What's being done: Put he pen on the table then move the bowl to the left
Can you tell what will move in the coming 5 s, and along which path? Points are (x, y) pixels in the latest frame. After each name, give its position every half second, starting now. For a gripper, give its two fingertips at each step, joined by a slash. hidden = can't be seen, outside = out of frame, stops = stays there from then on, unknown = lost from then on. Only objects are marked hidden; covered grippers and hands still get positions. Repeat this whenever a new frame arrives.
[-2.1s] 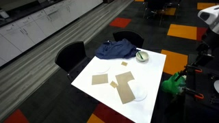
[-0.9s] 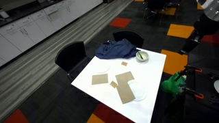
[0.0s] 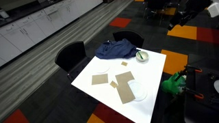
gripper: (180, 25)/(169, 29) (177, 20)/(167, 23) (169, 22)/(160, 25) (165, 26)/(157, 29) (163, 27)/(155, 30) (159, 35)/(151, 38) (156, 40)/(149, 44) (153, 46)/(146, 49) (150, 49)/(145, 51) (147, 51)/(143, 53) (146, 52)/(142, 55)

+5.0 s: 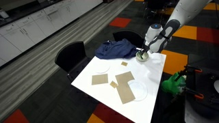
green pen: (140, 55) (140, 55) (140, 55) (140, 55) (140, 55) (140, 54) (142, 51) (145, 50) (148, 54) (146, 57) (144, 59)
gripper: (146, 52)/(142, 55) (144, 53)/(140, 55) (142, 53)/(139, 56) (141, 55)/(140, 55) (140, 53)/(139, 53) (140, 52)/(139, 53) (141, 50)/(141, 51) (145, 47)/(144, 48) (147, 53)/(147, 54) (146, 56)/(146, 57) (144, 59)/(143, 60)

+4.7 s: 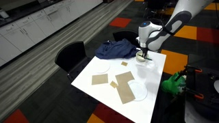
green pen: (145, 57) (143, 60) (141, 63) (139, 65) (139, 66) stops
gripper: (145, 57)/(145, 58) (142, 61)/(142, 62) (140, 63)/(140, 64) (140, 65)/(140, 66) (139, 61)/(138, 67) (138, 55)/(135, 62) (142, 51)/(137, 57) (145, 51)/(140, 58) (147, 53)/(142, 59) (145, 55)/(142, 61) (144, 55)/(140, 62)

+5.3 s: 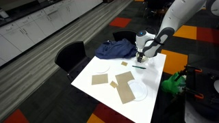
cream bowl: (142, 56) (142, 56) (142, 57) (142, 57) (142, 58) (140, 59) (137, 60) (135, 62) (132, 64) (129, 66) (125, 70)
gripper: (144, 56)/(140, 62) (144, 55)/(140, 61) (143, 58)/(142, 61) (143, 60)/(142, 60) (142, 60)/(141, 61) (138, 62)/(138, 63) (135, 63)/(135, 64) (133, 65)/(133, 66) (131, 66)/(131, 67) (128, 69)/(128, 70) (124, 73)/(124, 74)

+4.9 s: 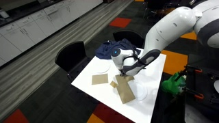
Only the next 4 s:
cream bowl: (125, 70) (122, 69) (119, 68) stops
gripper: (124, 73)/(124, 74) (121, 73)/(121, 74) (118, 72)/(118, 72) (117, 70)/(117, 71) (118, 72)/(118, 72) (117, 70)/(117, 74) (115, 67)/(114, 75) (115, 63)/(112, 72) (118, 59)/(113, 67)

